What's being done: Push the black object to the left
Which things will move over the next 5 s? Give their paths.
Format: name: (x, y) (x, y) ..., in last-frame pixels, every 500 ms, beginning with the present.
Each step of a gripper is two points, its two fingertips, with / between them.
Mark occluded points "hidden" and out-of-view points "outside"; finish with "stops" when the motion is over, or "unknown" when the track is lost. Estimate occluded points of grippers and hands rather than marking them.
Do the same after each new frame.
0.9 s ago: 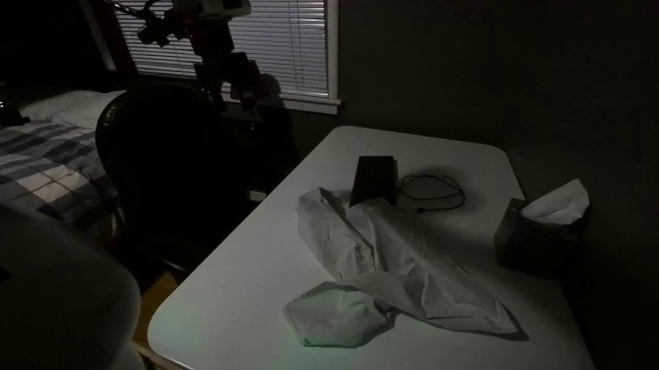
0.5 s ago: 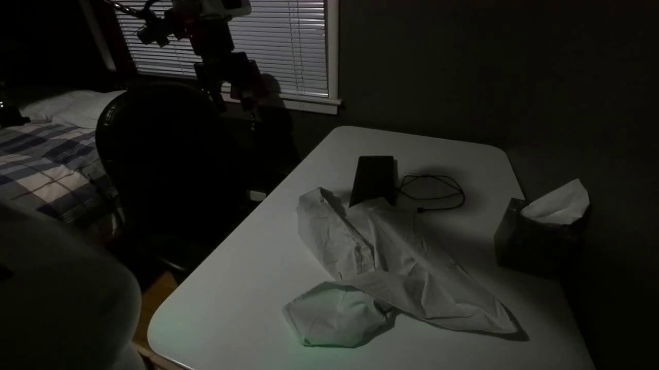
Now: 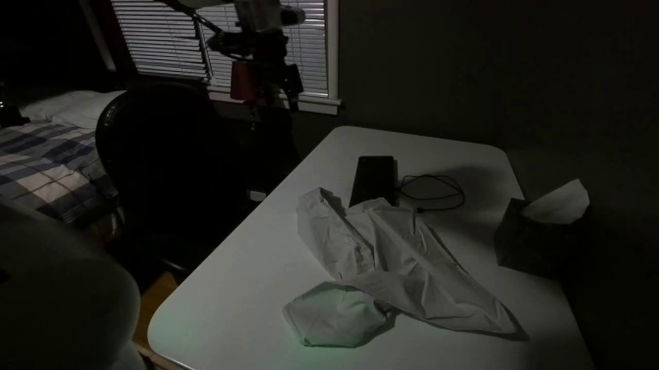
black keyboard: (374, 190) (374, 190) (374, 190) (374, 190) (374, 190) (374, 190) (374, 190) (374, 190) (369, 190) (360, 189) (351, 188)
gripper: (294, 111)/(272, 105) (360, 135)/(345, 122) (382, 149)/(376, 134) (384, 154)/(380, 138) (388, 160)/(384, 145) (391, 182)/(388, 167) (401, 191)/(396, 175) (403, 198)/(399, 182) (396, 201)/(394, 186) (385, 200)/(384, 187) (376, 200)/(376, 187)

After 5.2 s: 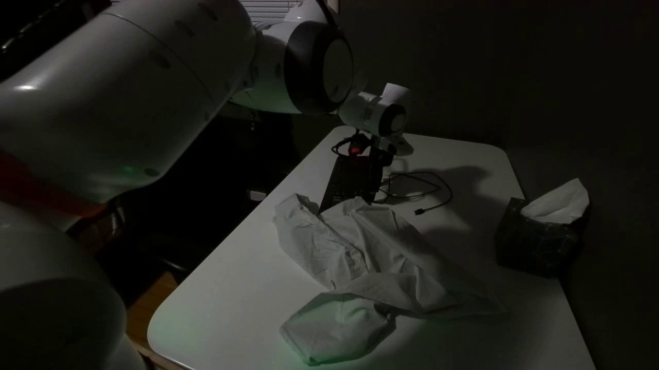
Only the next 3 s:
black keyboard: (347, 188) (336, 188) (325, 188) (317, 188) stops
crumpled white cloth: (367, 273) (361, 275) (356, 276) stops
gripper: (371, 200)/(372, 188) (357, 202)/(358, 190) (344, 205)/(346, 194) (333, 205)/(337, 194) (338, 176)/(341, 162) (357, 152)/(352, 139) (359, 143)/(341, 132)

